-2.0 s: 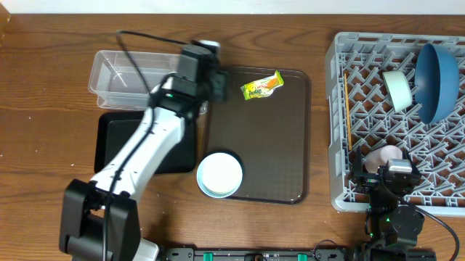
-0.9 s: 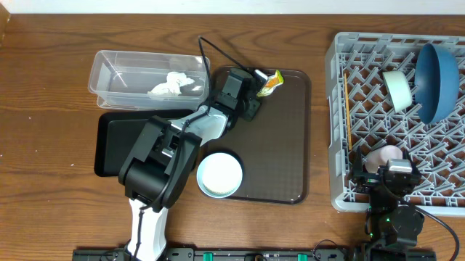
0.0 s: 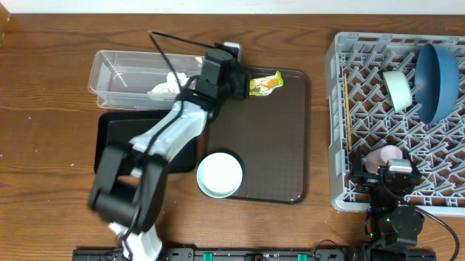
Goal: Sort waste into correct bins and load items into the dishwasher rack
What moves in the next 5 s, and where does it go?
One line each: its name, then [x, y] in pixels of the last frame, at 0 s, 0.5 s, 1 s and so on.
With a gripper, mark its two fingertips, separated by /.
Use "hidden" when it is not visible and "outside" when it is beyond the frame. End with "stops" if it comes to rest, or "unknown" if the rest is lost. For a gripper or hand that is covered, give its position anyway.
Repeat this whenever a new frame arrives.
yellow snack wrapper: [263, 85] [263, 85] [263, 91] [214, 82] hidden [142, 85] stops
light blue bowl: [219, 175] [219, 175] [219, 175] [219, 175] [219, 175] [219, 175] [219, 175] [219, 170] [203, 151] [182, 129] [166, 125]
white rice: [220, 174] [220, 174] [220, 174] [220, 174] [220, 174] [220, 174] [220, 174] [220, 170] [199, 158] [172, 144] [163, 151]
robot's left gripper: [230, 71]/[251, 75] [236, 83]/[250, 86] [243, 89]/[244, 89] [183, 81]/[184, 81] [156, 93]/[179, 90] [201, 148]/[222, 150] [237, 175]/[253, 182] [241, 180]/[242, 181] [228, 144]/[229, 144] [191, 123]/[192, 122] [168, 123]/[168, 123]

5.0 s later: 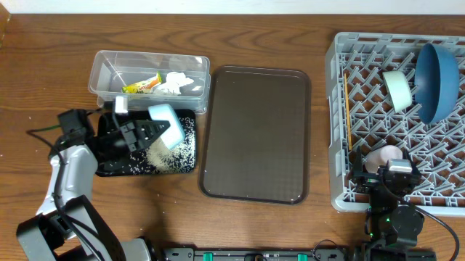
light blue bowl: [166, 125] [165, 126] [165, 124] [175, 115] [259, 79] [309, 75] [332, 92] [351, 105] stops
robot's left gripper: [168, 123]/[168, 123] [166, 126]/[166, 126] [165, 121]/[165, 121] [178, 114]/[178, 114] [268, 79]/[268, 79] [357, 83]/[357, 83] [367, 107]/[371, 109] [348, 92]/[359, 95] [312, 70]/[321, 69] [261, 82]/[288, 74] [146, 108]/[187, 107]

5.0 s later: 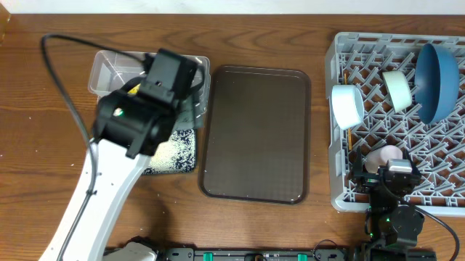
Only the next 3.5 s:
robot's left gripper: [146, 108]/[187, 107] [109, 157]/[154, 146] [118, 124]/[161, 111] [109, 150]/[146, 136] [119, 156]/[152, 144] stops

